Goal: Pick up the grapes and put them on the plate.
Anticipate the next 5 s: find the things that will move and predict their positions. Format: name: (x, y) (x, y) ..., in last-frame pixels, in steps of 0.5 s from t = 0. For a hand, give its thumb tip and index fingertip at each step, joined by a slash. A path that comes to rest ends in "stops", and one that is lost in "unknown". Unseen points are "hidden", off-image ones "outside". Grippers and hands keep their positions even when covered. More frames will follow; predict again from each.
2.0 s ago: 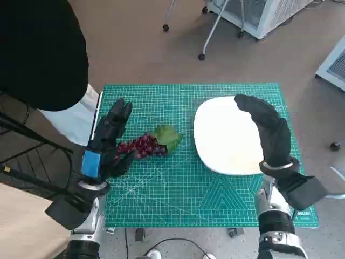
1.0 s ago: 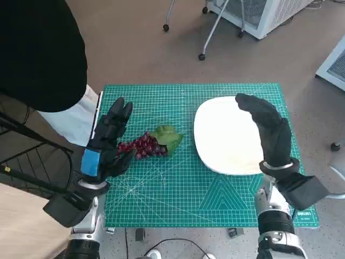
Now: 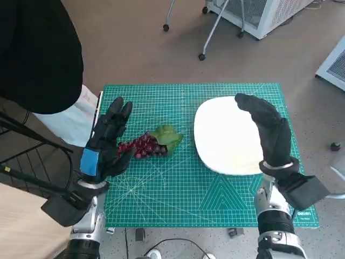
bunch of red grapes with green leaf: (151, 144) (151, 144) (151, 144) (151, 144) (151, 144) (151, 143) (152, 141) (153, 138) stops
left black-gloved robot hand: (134, 149)/(130, 102) (143, 146)/(129, 99) (149, 156)/(140, 108) (152, 163)/(145, 116) (153, 160)/(149, 117) (155, 153)/(150, 115) (157, 148)/(155, 114) (160, 144)/(160, 113) (160, 143)/(162, 116) (161, 143)/(163, 119) (162, 142)/(163, 120)
human hand on the left: outside outside outside outside outside outside outside (32, 51)/(35, 55) (64, 46)/(65, 51) (101, 34)/(99, 39) (127, 25)/(126, 31)
human hand on the right: outside outside outside outside outside outside outside (134, 26)/(140, 32) (162, 22)/(166, 27) (201, 19)/(204, 24) (225, 16)/(225, 22)

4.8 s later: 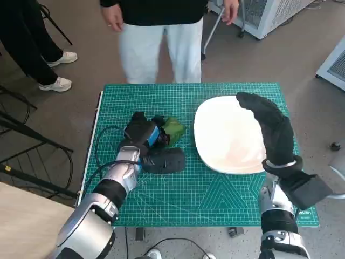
bunch of red grapes with green leaf: (155, 137) (155, 137) (154, 137) (154, 136) (155, 135) (156, 134) (157, 135) (159, 132) (186, 126) (210, 124) (226, 128)
left black-gloved robot hand: (162, 142)/(163, 120) (162, 142)/(163, 121) (162, 142)/(162, 120) (161, 142)/(162, 119) (162, 141)/(163, 117) (162, 140)/(165, 114) (163, 142)/(169, 114) (165, 140)/(173, 109) (190, 135)/(202, 102) (211, 133)/(229, 100) (226, 136)/(246, 105)
right black-gloved robot hand: (286, 117)/(238, 95) (288, 117)/(239, 95) (294, 118)/(243, 94) (302, 120)/(249, 93) (308, 119)/(254, 90) (312, 119)/(257, 87) (314, 120)/(258, 89) (315, 121)/(259, 89) (321, 129)/(263, 93) (333, 138)/(273, 98) (344, 148)/(291, 104)
human hand on the left: (121, 25)/(120, 31) (137, 26)/(135, 32) (143, 25)/(141, 30) (144, 23)/(142, 28) stops
human hand on the right: (225, 17)/(226, 23) (223, 16)/(224, 22) (227, 16)/(227, 22) (230, 16)/(229, 23) stops

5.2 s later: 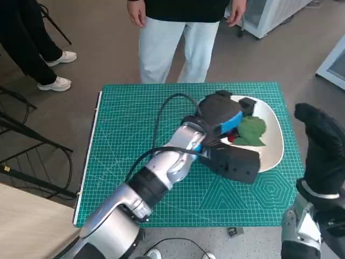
bunch of red grapes with green leaf: (231, 129) (238, 130) (235, 131) (232, 132) stops
left black-gloved robot hand: (231, 137)/(252, 106) (238, 138)/(258, 107) (237, 138)/(255, 109) (237, 138)/(252, 110) (236, 130)/(250, 100) (235, 122)/(247, 90) (213, 113)/(222, 79) (181, 113)/(184, 75) (153, 125)/(148, 82) (142, 134)/(135, 90) (135, 141)/(129, 98)
right black-gloved robot hand: (344, 151)/(297, 107) (344, 152)/(300, 107) (344, 153)/(297, 108) (344, 154)/(294, 108) (342, 150)/(290, 106) (338, 146)/(285, 104) (328, 138)/(276, 100) (314, 128)/(263, 93) (294, 121)/(243, 91) (281, 118)/(231, 92) (271, 116)/(222, 94)
human hand on the left: (144, 22)/(142, 27) (144, 22)/(142, 27) (144, 22)/(142, 27) (145, 22)/(143, 27) (143, 22)/(141, 27) (141, 22)/(139, 27) (144, 21)/(141, 26) (140, 19)/(138, 25) (119, 21)/(118, 27) outside outside
human hand on the right: (231, 19)/(230, 25) (231, 19)/(229, 25) (231, 19)/(230, 26) (232, 19)/(230, 26) (230, 19)/(228, 26) (228, 19)/(227, 25) (231, 19)/(229, 26) (227, 22)/(226, 28) (215, 29)/(214, 35) (195, 33)/(195, 39) (173, 36)/(175, 42)

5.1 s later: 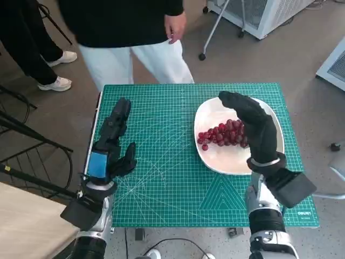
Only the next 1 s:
human hand on the right: (169, 36)/(171, 43) (158, 37)/(161, 43) (148, 37)/(151, 44)

